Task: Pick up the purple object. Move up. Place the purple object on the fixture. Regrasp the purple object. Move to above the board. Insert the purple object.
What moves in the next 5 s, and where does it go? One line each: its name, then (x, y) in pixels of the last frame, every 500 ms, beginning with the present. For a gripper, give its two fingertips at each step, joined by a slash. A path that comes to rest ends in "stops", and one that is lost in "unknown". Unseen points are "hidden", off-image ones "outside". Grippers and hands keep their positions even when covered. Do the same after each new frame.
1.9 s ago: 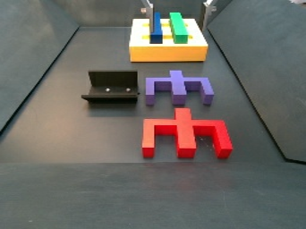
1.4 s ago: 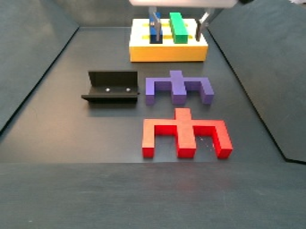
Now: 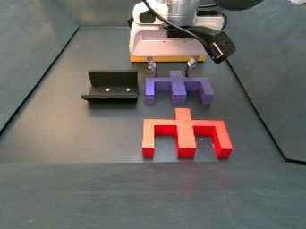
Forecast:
purple three-pronged block: (179, 87) (177, 88) (175, 89) (176, 89) (177, 83) (175, 71) (159, 58) (136, 39) (125, 47) (115, 55) (111, 66)
gripper: (155, 77)/(185, 76) (166, 79)/(179, 78) (164, 81)/(178, 81) (165, 81)/(179, 81) (164, 80)/(178, 80) (166, 65)/(180, 65) (149, 51)/(165, 52) (129, 24)/(146, 24) (116, 26)/(133, 26) (105, 37)/(122, 37) (98, 53)/(114, 52)

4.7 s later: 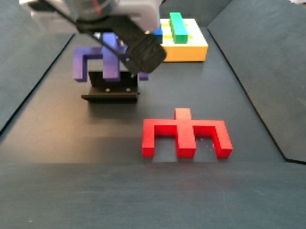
purple three-pronged block: (110, 58) (111, 70) (111, 76) stops
gripper: (102, 42)/(118, 42) (100, 56)/(116, 56) (95, 59)/(129, 60) (92, 55)/(127, 56) (88, 52)/(124, 52) (90, 52)/(126, 52) (89, 48)/(125, 49) (85, 53)/(122, 54) (89, 59)/(125, 61) (96, 60)/(132, 62) (95, 62)/(130, 63)

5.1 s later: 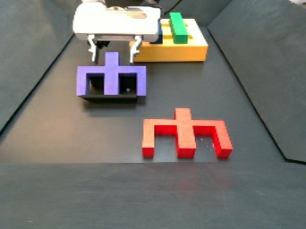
purple three-pronged block: (111, 76) (111, 76) (114, 75) (112, 69) (110, 62) (108, 56) hidden hidden hidden hidden hidden
gripper: (95, 62)/(130, 63) (97, 65)/(130, 66) (107, 64)/(123, 64) (107, 63)/(123, 63) (107, 64)/(122, 64) (100, 44)/(116, 44) outside outside outside outside outside

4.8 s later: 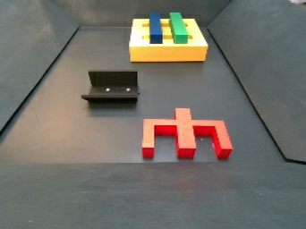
purple three-pronged block: hidden hidden hidden (165, 2) (165, 3) (166, 3) (166, 5) (164, 7) (167, 11) stops
gripper: outside outside outside outside outside outside outside outside (160, 2)/(171, 2) stops

